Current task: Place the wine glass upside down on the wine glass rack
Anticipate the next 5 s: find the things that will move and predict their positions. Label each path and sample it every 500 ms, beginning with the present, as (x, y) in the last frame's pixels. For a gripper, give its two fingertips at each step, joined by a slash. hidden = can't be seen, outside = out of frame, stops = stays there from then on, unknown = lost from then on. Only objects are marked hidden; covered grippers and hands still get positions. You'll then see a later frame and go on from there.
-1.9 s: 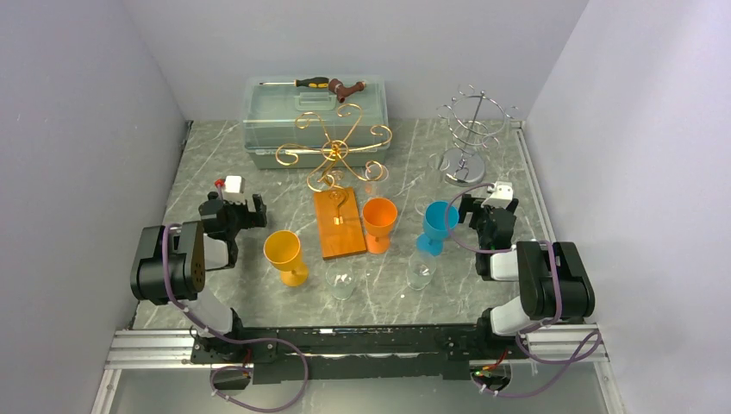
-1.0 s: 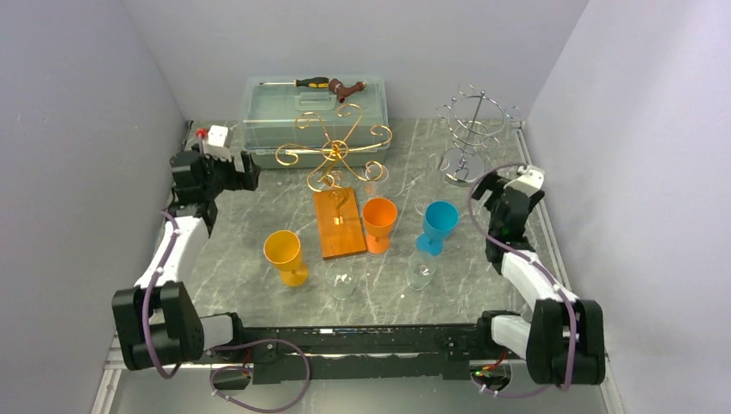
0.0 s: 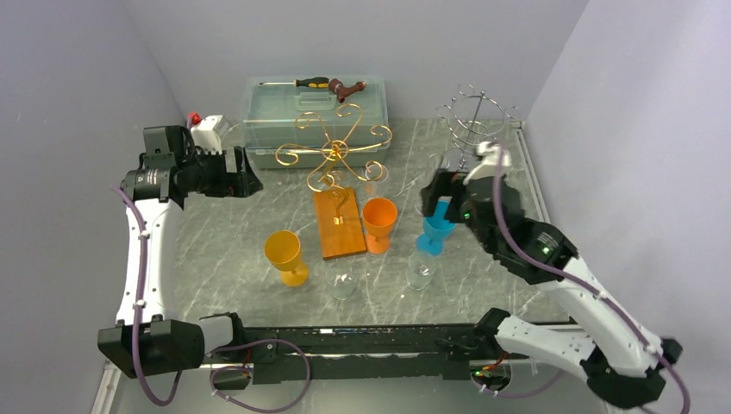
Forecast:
clear wine glass: (343, 280) (343, 280) (343, 280) (344, 280) (349, 276) (338, 239) (310, 213) (289, 203) (288, 205) (290, 206) (282, 217)
robot's left gripper: (231, 184)/(261, 186) (232, 195)/(262, 197) (235, 198)/(264, 202) (238, 199)/(266, 205) (244, 205)/(270, 215) (258, 199)/(277, 215) (263, 200)/(277, 218) (266, 210)/(279, 225) (270, 211)/(273, 214) (272, 205)/(277, 211) (267, 204)/(268, 206)
robot's right gripper: (422, 190)/(461, 192) (357, 260)/(386, 246) (343, 271)/(363, 261) (345, 277)/(358, 270) (351, 276)/(353, 275) (358, 226)/(360, 225) (320, 194)/(322, 193) (298, 184)/(300, 183) (296, 184)/(298, 183) (300, 192)/(302, 191) (282, 222)/(308, 201)

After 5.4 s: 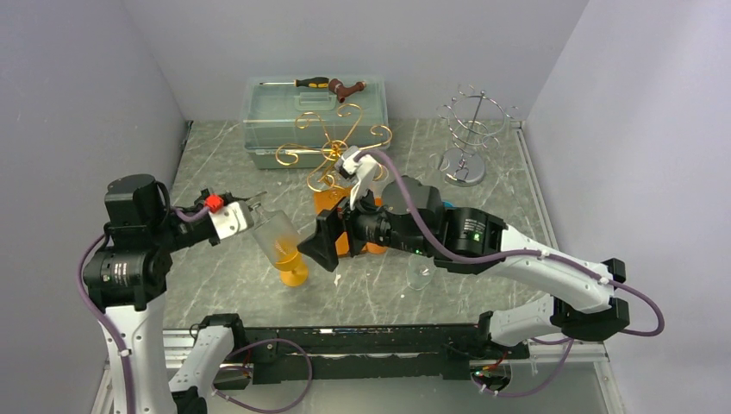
clear wine glass: (272, 231) (268, 234) (266, 232) (309, 222) (340, 208) (343, 196) (339, 189) (333, 187) (328, 188) stops
robot's left gripper: (256, 201)/(257, 203) (255, 199)/(256, 201) (256, 196)/(257, 198) (256, 186)/(269, 222) (255, 167)/(270, 202) (261, 158)/(272, 188) (282, 162)/(286, 183) (289, 168)/(291, 181) (294, 171)/(295, 183) stops
robot's right gripper: (299, 245)/(327, 215) (268, 250)/(293, 219) (259, 255)/(281, 225) (308, 248)/(327, 229) (332, 235)/(353, 217) (334, 215)/(355, 199) (330, 210)/(351, 195) (326, 206)/(347, 191) (323, 208)/(343, 193) (326, 208)/(347, 195) (317, 211)/(338, 194)

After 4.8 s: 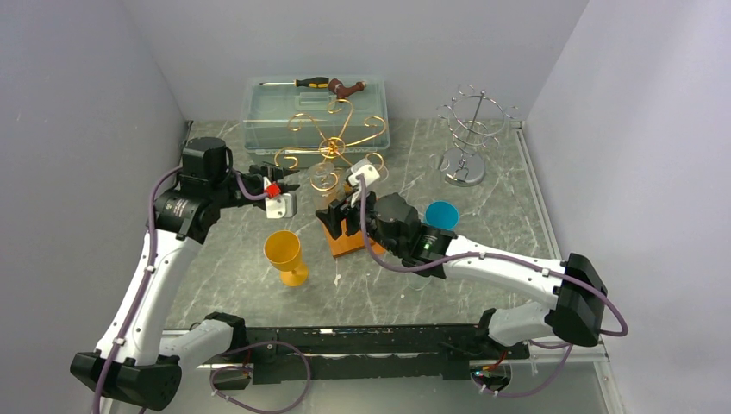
robot's left gripper: (298, 171)/(299, 185) (299, 168)/(299, 181) (295, 166)/(296, 179) (294, 167)/(296, 181) (289, 159)/(292, 172) (286, 157)/(290, 173) (288, 155)/(293, 171) (289, 154)/(295, 170) (285, 152)/(293, 171) (267, 146)/(286, 176) (273, 139)/(288, 157)
robot's right gripper: (319, 211)/(339, 195) (317, 212)/(336, 193) (319, 214)/(338, 193) (317, 215)/(336, 194) (325, 214)/(347, 196) (319, 218)/(339, 199) (314, 223)/(336, 201) (313, 230)/(337, 204) (329, 220)/(354, 191) (367, 146)/(397, 132) (381, 129)/(400, 124)

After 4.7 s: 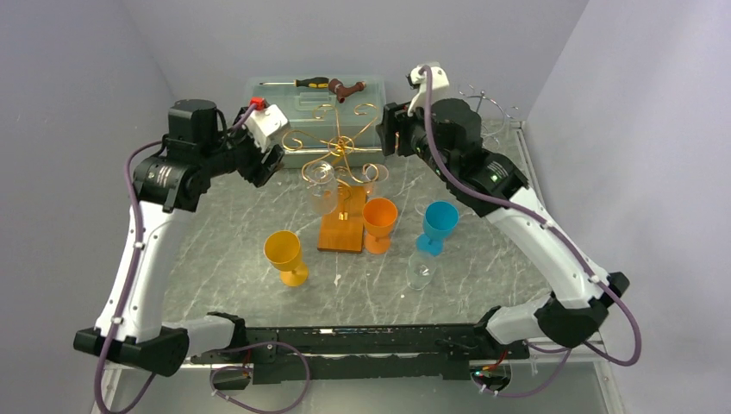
clear wine glass: (323, 189) (322, 188) (319, 186) (307, 177) (290, 166) (277, 160) stops
gold wire rack with wooden base: (342, 177) (342, 177) (340, 177) (336, 176) (329, 175) (321, 174) stops
robot's left gripper: (267, 143)/(284, 164) (274, 134)/(289, 152) (279, 134)/(292, 151) (275, 126)/(288, 142) (267, 119)/(279, 134) (260, 112)/(273, 128) (256, 103)/(273, 124) (243, 85)/(269, 113) (202, 92)/(242, 118) (172, 142)/(220, 162) (183, 158)/(227, 179)
robot's right gripper: (379, 126)/(405, 118) (380, 131)/(396, 127) (376, 141)/(389, 138) (369, 144)/(380, 141) (353, 153)/(364, 149) (341, 157)/(353, 153) (336, 160)/(351, 155) (328, 163)/(352, 154) (301, 196)/(328, 176) (299, 263)/(318, 246) (283, 252)/(303, 236)

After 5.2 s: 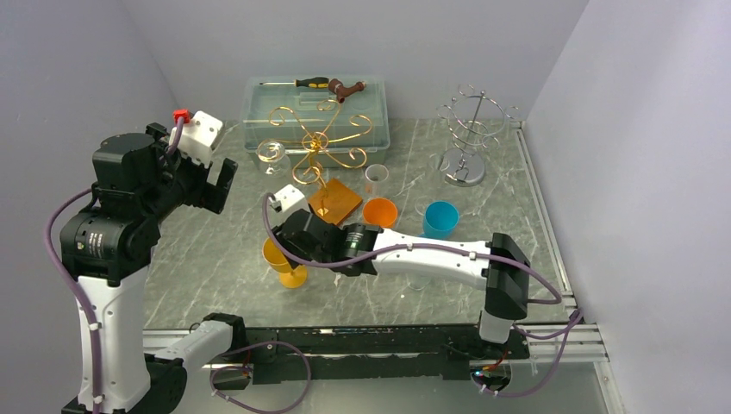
yellow wine glass: (284, 260) (292, 251) (299, 241) (313, 202) (308, 194) (295, 209) (282, 233) (276, 249) (278, 251) (282, 244) (296, 234)
robot's left gripper: (184, 158)/(228, 180) (185, 159)/(229, 181) (217, 170)/(253, 198) (248, 187)/(275, 215) (260, 186)/(279, 202) (264, 181)/(264, 181) (255, 185)/(255, 185) (267, 207)/(267, 207) (270, 213)/(270, 213) (270, 211)/(270, 211) (261, 192)/(273, 228)
robot's right gripper: (286, 248)/(303, 235) (293, 249)/(296, 247) (313, 225)/(314, 225) (342, 179)/(342, 179) (337, 169)/(338, 168) (315, 207)/(344, 178) (337, 252)/(359, 215) (289, 273)/(305, 235) (267, 279)/(283, 242) (275, 279)/(287, 246) (285, 268)/(300, 238)

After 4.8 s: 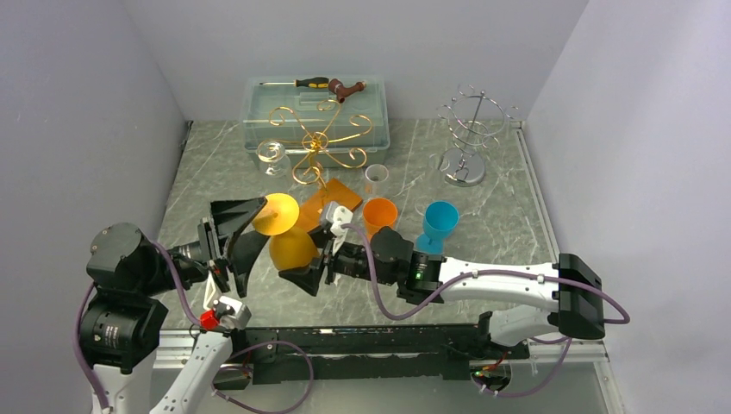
yellow wine glass: (288, 237) (307, 223) (319, 201) (324, 191) (324, 187) (325, 191) (318, 179) (314, 184) (310, 187) (310, 190) (317, 194)
robot's left gripper: (266, 199)/(274, 227) (239, 172)/(259, 217) (232, 172)/(257, 217) (235, 173)/(259, 218) (237, 179)/(261, 223) stops
robot's right gripper: (279, 272)/(293, 240) (302, 259)/(321, 232) (313, 230)/(335, 209) (310, 221)/(331, 203) (308, 217)/(328, 201) (314, 223)/(334, 208) (306, 213)/(328, 198) (307, 217)/(328, 200) (308, 222)/(328, 205) (307, 226)/(327, 206) (314, 228)/(335, 208)

